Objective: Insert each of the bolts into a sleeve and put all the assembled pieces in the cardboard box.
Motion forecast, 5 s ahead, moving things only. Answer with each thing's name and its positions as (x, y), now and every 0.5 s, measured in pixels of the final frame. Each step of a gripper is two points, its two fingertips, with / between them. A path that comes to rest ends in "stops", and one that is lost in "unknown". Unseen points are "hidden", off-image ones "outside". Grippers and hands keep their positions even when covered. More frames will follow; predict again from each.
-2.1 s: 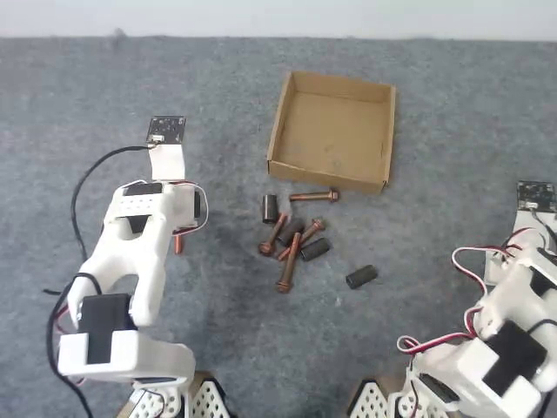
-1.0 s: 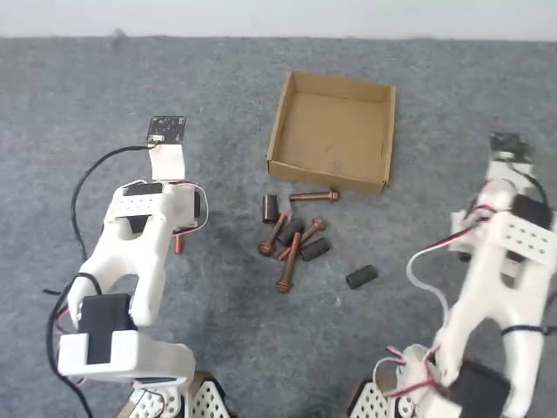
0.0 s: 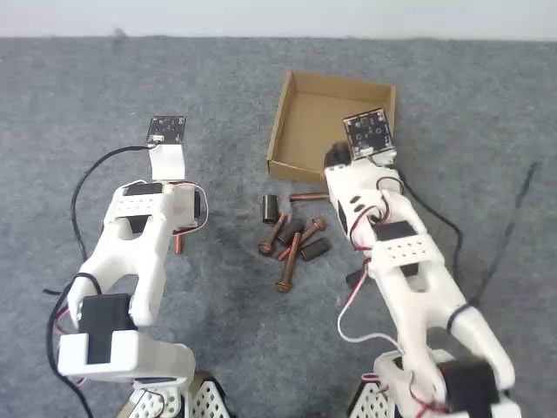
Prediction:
copper bolt: (179, 228) (179, 228) (179, 228) (179, 228) (186, 216) hidden hidden (265, 156) (270, 165) (278, 169) (281, 162)
black sleeve: (340, 153) (316, 141) (292, 174) (297, 197) (297, 205) (299, 201) (297, 201) (294, 202) (293, 203) stops
left gripper: (175, 214)/(184, 214) (175, 214)/(184, 214) (175, 214)/(184, 214) (175, 214)/(184, 214) (182, 202)/(191, 203) (203, 153)/(213, 154) (226, 143)/(237, 145) (249, 145)/(260, 147) (263, 155)/(276, 158) (271, 159)/(283, 162) (274, 152)/(286, 154)
right gripper: (331, 157)/(348, 152) (307, 142)/(325, 136) (284, 176)/(301, 168) (289, 201)/(306, 192) (288, 208)/(306, 199) (290, 205)/(308, 195) (288, 205)/(306, 195) (286, 207)/(303, 197) (285, 207)/(302, 198) stops

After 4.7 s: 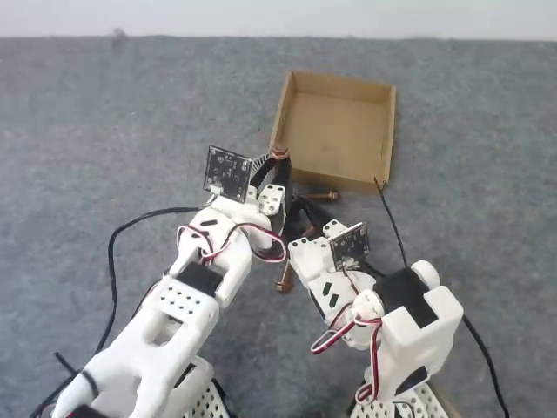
copper bolt: (280, 168) (282, 159) (285, 159) (288, 159) (286, 163) (289, 168) (290, 179) (294, 187) (300, 191) (308, 193) (318, 191)
black sleeve: (292, 203) (289, 203) (290, 205) (291, 206) (291, 206) (293, 203) (294, 199) (296, 198) (301, 196) (308, 195) (318, 192)
left gripper: (273, 158)/(285, 160) (275, 148)/(287, 151) (278, 149)/(290, 152) (281, 150)/(293, 152) (279, 153)/(291, 156) (282, 157)/(294, 160) (283, 170)/(295, 174) (280, 177)/(298, 182) (275, 175)/(303, 184) (258, 171)/(288, 180) (196, 169)/(202, 170)
right gripper: (283, 207)/(300, 198) (280, 207)/(298, 198) (281, 209)/(299, 200) (282, 211)/(299, 202) (282, 211)/(299, 202) (284, 207)/(301, 199) (285, 204)/(303, 196) (289, 202)/(306, 194) (294, 199)/(312, 191) (300, 196)/(318, 188) (310, 193)/(328, 185)

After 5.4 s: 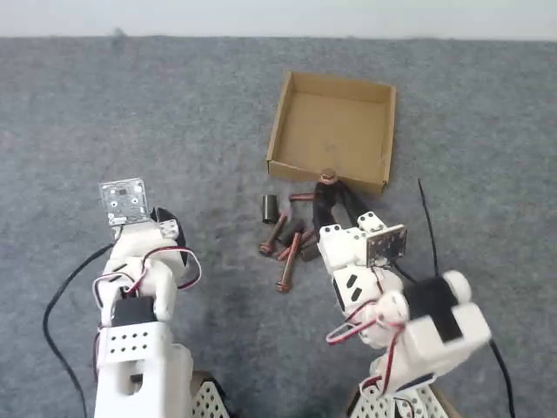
cardboard box: (332, 132) (332, 132) (332, 132) (332, 132) (335, 132) (334, 132) (333, 133) (325, 134) (320, 138) (315, 143) (314, 142)
copper bolt: (326, 189) (352, 161) (379, 127) (378, 133) hidden hidden hidden (367, 157) hidden hidden hidden
black sleeve: (326, 189) (352, 160) (381, 123) hidden hidden hidden hidden (367, 153) hidden hidden hidden
left gripper: (156, 210)/(162, 210) (159, 210)/(165, 210) (165, 220)/(171, 220) (165, 220)/(171, 220) (168, 220)/(174, 220) (169, 221)/(175, 221) stops
right gripper: (319, 190)/(337, 183) (344, 160)/(363, 156) (370, 123)/(389, 121) (370, 131)/(387, 130) (373, 142)/(390, 141) (359, 151)/(376, 149) (359, 154)/(376, 151) (357, 158)/(373, 153) (347, 166)/(362, 158) (338, 174)/(351, 164) (335, 173)/(348, 163)

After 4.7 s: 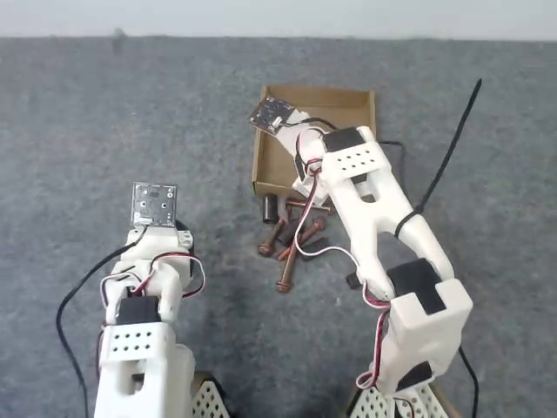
cardboard box: (315, 143) (313, 141) (313, 140) (313, 140) (317, 149) (319, 165) stops
copper bolt: (311, 206) (312, 206) (312, 206) hidden hidden (307, 231) stops
copper bolt: (272, 237) (272, 237) (272, 237) (272, 237) (271, 240) (267, 249) stops
copper bolt: (302, 239) (302, 239) (302, 239) (302, 239) (301, 241) (297, 252) stops
black sleeve: (270, 209) (270, 209) (270, 209) (270, 209) (270, 211) (266, 223) stops
black sleeve: (315, 249) (315, 249) (315, 249) (315, 249) (315, 249) (318, 261) (319, 265) (320, 266) hidden hidden hidden
right gripper: (338, 174)/(351, 164) (332, 172)/(346, 162) (328, 175)/(340, 163) (314, 186)/(327, 175) (309, 192)/(322, 180) (300, 205)/(317, 189) (304, 202)/(319, 181) (342, 235)/(354, 213) (359, 271)/(365, 247) (364, 290)/(366, 265) (364, 288)/(363, 263)

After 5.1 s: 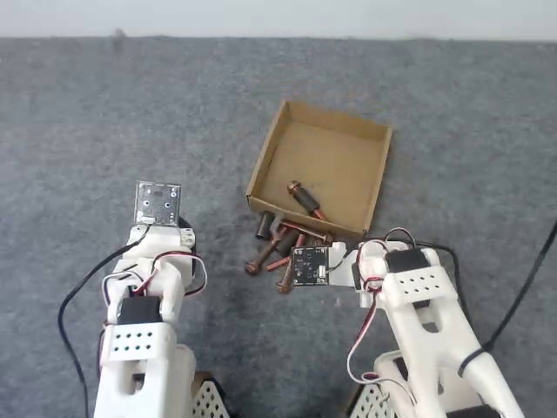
left gripper: (173, 219)/(179, 219) (172, 219)/(178, 219) (172, 219)/(178, 219) (181, 211)/(188, 212) (190, 204)/(197, 205) (247, 214)/(255, 216) (283, 235)/(303, 245) (285, 250)/(306, 261) (281, 257)/(303, 267) (283, 262)/(299, 269) (285, 265)/(296, 270)
right gripper: (365, 287)/(364, 263) (364, 287)/(361, 266) (363, 285)/(360, 269) (384, 278)/(390, 268) (406, 272)/(419, 267) (415, 268)/(431, 266) stops

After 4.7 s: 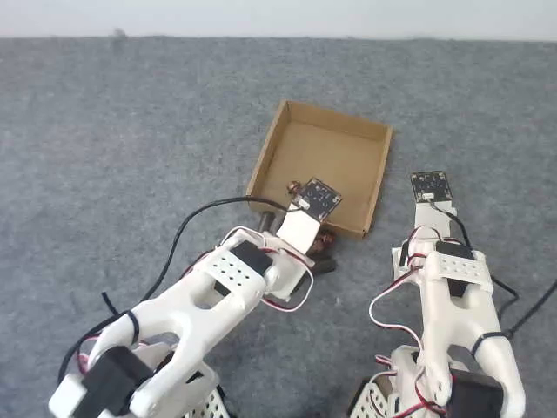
copper bolt: hidden hidden hidden hidden (200, 209) (206, 219) (211, 230) hidden hidden (186, 214) (183, 199)
left gripper: (285, 264)/(297, 269) (285, 265)/(295, 270) (285, 266)/(294, 271) (256, 233)/(265, 238) (197, 223)/(208, 223) (201, 229)/(211, 230) (205, 234)/(215, 237) (210, 239)/(220, 243) (216, 243)/(225, 248) (179, 212)/(185, 220) (177, 195)/(178, 205)

